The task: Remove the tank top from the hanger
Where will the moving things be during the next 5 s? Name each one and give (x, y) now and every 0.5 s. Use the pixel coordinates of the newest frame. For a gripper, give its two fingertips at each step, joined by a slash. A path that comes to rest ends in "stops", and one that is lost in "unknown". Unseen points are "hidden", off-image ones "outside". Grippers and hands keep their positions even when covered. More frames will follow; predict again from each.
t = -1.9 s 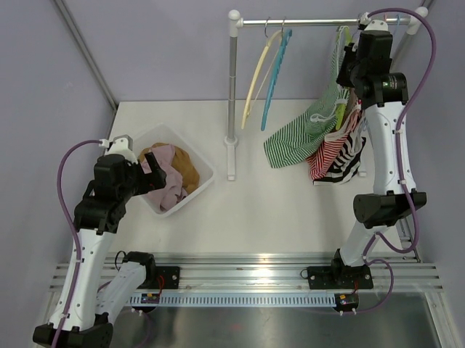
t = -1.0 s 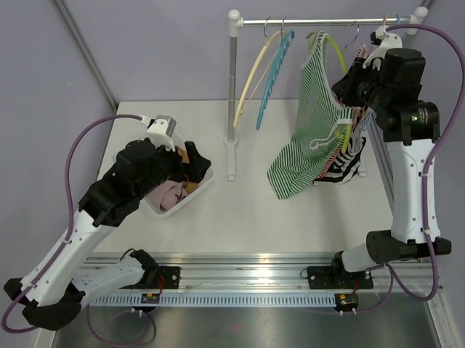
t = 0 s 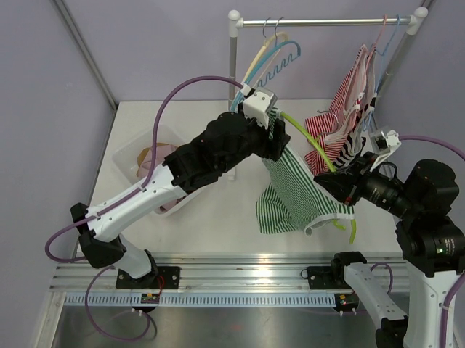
green striped tank top: (296, 185) (293, 183) (280, 183) (271, 186) (268, 191) (263, 194) (260, 193) (264, 211) (260, 219) stops
lime green hanger: (320, 164) (317, 165) (304, 168) (293, 169) (287, 171) (289, 147) (300, 113) (309, 92) (332, 132) (335, 117) (325, 83)
cream hanger: (256, 71) (258, 69) (257, 70) (257, 70) (257, 70) (257, 72) (261, 72) (263, 74) (264, 74) stops
blue notched plastic hanger: (267, 72) (272, 69) (271, 70) (271, 71) (270, 72) (272, 72) (272, 74) (272, 74) (275, 75) (277, 75) (279, 75)
robot's left gripper: (268, 126)/(289, 136) (265, 126)/(265, 126) (227, 123)/(227, 123) (211, 125)/(211, 125) (205, 134)/(205, 134) (199, 141)/(199, 141) (186, 146)/(186, 146) (231, 179)/(231, 179) (220, 181)/(220, 181) (219, 183)/(220, 183) (234, 190)/(251, 197)
robot's right gripper: (316, 176)/(318, 174) (318, 174)/(320, 173) (312, 186)/(314, 184) (308, 194)/(309, 191) (308, 189)/(309, 186) (304, 188)/(306, 185) (307, 179)/(309, 176) (301, 137)/(303, 135) (325, 156)/(328, 156) (320, 115)/(322, 115) (314, 74)/(315, 75)

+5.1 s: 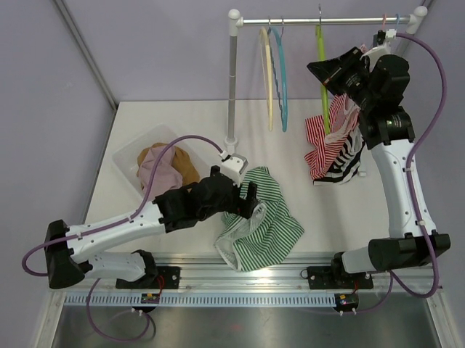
green striped tank top: (260, 222) (260, 223) (260, 223) (260, 223) (260, 223) (261, 224) (232, 201) (180, 150) (167, 158) (163, 162) (162, 160)
lime green hanger: (323, 74) (311, 69) (301, 73) (299, 75) (294, 74) (300, 74) stops
robot's left gripper: (233, 189)/(257, 201) (209, 184)/(236, 195) (209, 184)/(236, 195) (225, 184)/(251, 197) (248, 203)/(269, 220) (265, 227)/(266, 228) (232, 186)/(233, 186) (166, 132)/(166, 131) (153, 145)/(154, 145) (158, 159)/(158, 159) (133, 134)/(155, 119)
robot's right gripper: (311, 66)/(312, 67) (300, 58)/(301, 59) (289, 69)/(289, 70) (290, 65)/(302, 79) (323, 94)/(348, 96) (330, 142)/(357, 134) (332, 152)/(360, 142) (330, 152)/(357, 143) (325, 149)/(352, 141) (329, 142)/(357, 140) (340, 127)/(371, 132)

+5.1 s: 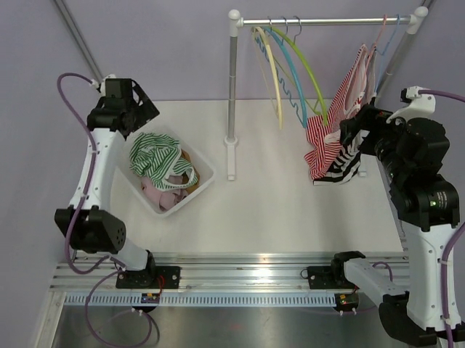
lime green hanger: (302, 72) (303, 72) (303, 72) (303, 72) (302, 72) (304, 72) (301, 74) (295, 75) (292, 75) stops
red striped tank top: (339, 120) (339, 120) (339, 120) (340, 120) (337, 111) (335, 119) (329, 155) (323, 176) (314, 185) (297, 181) (278, 176)
pink wire hanger: (367, 78) (367, 78) (367, 78) (368, 77) (362, 70) (359, 89) (358, 142) (355, 171) (346, 180) (326, 171) (308, 153)
black striped tank top: (352, 134) (352, 134) (352, 134) (352, 134) (352, 134) (353, 132) (357, 123) (360, 122) (358, 124) (355, 128) (355, 129)
blue notched plastic hanger: (285, 73) (285, 73) (285, 73) (285, 73) (285, 73) (285, 73) (285, 73) (282, 74) (279, 75) (277, 75) (275, 75)
robot's left gripper: (130, 130)/(153, 114) (156, 149)/(185, 144) (157, 173)/(187, 174) (156, 174)/(185, 176) (157, 173)/(186, 175) (166, 148)/(196, 149) (246, 116)/(274, 133) (302, 111)/(324, 131) (305, 115)/(306, 116) (249, 105)/(249, 105) (211, 113)/(211, 113)
robot's right gripper: (343, 123)/(375, 129) (353, 82)/(374, 86) (362, 74)/(371, 76) (366, 77)/(366, 77) (358, 66)/(358, 66) (358, 88)/(358, 88) (356, 146)/(356, 146) (356, 177)/(356, 177) (349, 182)/(349, 182) (331, 173)/(331, 173) (321, 167)/(321, 167)

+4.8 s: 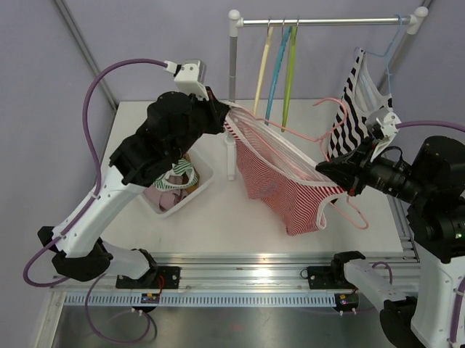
red striped tank top: (282, 171) (273, 181) (266, 205) (262, 217) (260, 217) (260, 217) (260, 217) (264, 218) (268, 218) (269, 219) (249, 201)
pink wire hanger: (310, 157) (305, 149) (348, 113) (365, 103) (350, 84) (330, 69) (306, 76) (304, 76) (302, 75) (299, 74) (297, 74)
robot's left gripper: (224, 105)/(225, 105) (213, 114)/(213, 114) (249, 172)/(249, 172) (222, 179)/(241, 185) (189, 174)/(217, 180) (180, 180)/(209, 187) (184, 181)/(212, 189) (227, 197)/(251, 211) (252, 215)/(272, 231) (267, 228)/(267, 228) (237, 195)/(238, 195)
robot's right gripper: (320, 165)/(320, 165) (317, 164)/(317, 164) (315, 123)/(315, 123) (365, 124)/(365, 124) (347, 91)/(347, 91) (331, 68)/(331, 68) (305, 78)/(305, 78) (304, 83)/(328, 81) (326, 107)/(360, 105) (316, 138)/(345, 129) (319, 142)/(349, 132)

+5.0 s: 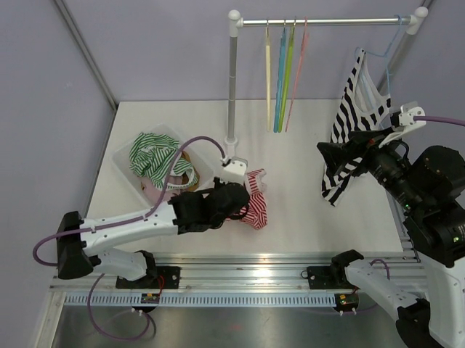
red striped tank top: (247, 199) (184, 144) (169, 160) (165, 162) stops
black striped tank top: (355, 129) (355, 129) (355, 129) (355, 129) (355, 129) (355, 129) (352, 129) (350, 126) (347, 136) (338, 163) (321, 187)
light blue wire hanger: (381, 75) (381, 75) (381, 75) (381, 75) (381, 75) (381, 75) (375, 76) (371, 70) (365, 90) (352, 139) (339, 168)
cream hanger: (268, 75) (264, 75) stops
robot's left gripper: (234, 192)/(234, 192) (167, 141)/(167, 141) (156, 153)/(156, 153) (158, 163)/(164, 160) (129, 139)/(153, 124) (140, 162)/(167, 159) (149, 170)/(176, 171) (152, 170)/(178, 172) (170, 146)/(196, 150) (241, 122)/(268, 139) (272, 113)/(296, 132)
robot's right gripper: (320, 142)/(349, 132) (320, 139)/(350, 129) (312, 136)/(341, 127) (316, 133)/(346, 128) (337, 107)/(373, 110) (375, 80)/(407, 86) (376, 78)/(381, 79) (374, 69)/(374, 69) (367, 96)/(367, 96) (361, 141)/(361, 141) (343, 178)/(343, 178)

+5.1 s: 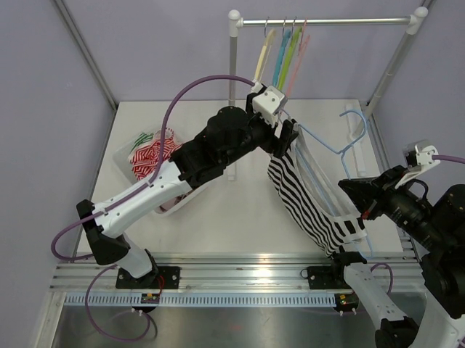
black striped tank top: (316, 194) (310, 191) (275, 189) (268, 220) (266, 231) (264, 231) (264, 231) (264, 231) (264, 231) (270, 231) (282, 232)
light blue wire hanger: (336, 174) (328, 178) (312, 168) (297, 127) (339, 105) (336, 93) (323, 73) (315, 75) stops
robot's left gripper: (276, 116)/(297, 132) (275, 123)/(275, 123) (207, 119)/(207, 119) (254, 184)/(254, 184) (242, 193)/(248, 197) (209, 183)/(235, 192) (188, 186)/(215, 195) (196, 186)/(223, 196) (234, 194)/(258, 208) (255, 227)/(275, 242) (266, 231)/(267, 231)
robot's right gripper: (342, 179)/(342, 179) (343, 181)/(343, 181) (329, 179)/(329, 179) (304, 145)/(304, 145) (360, 133)/(360, 133) (343, 103)/(343, 103) (327, 66)/(327, 66) (318, 78)/(318, 78) (317, 88)/(348, 89) (327, 126)/(358, 124) (314, 148)/(342, 141)

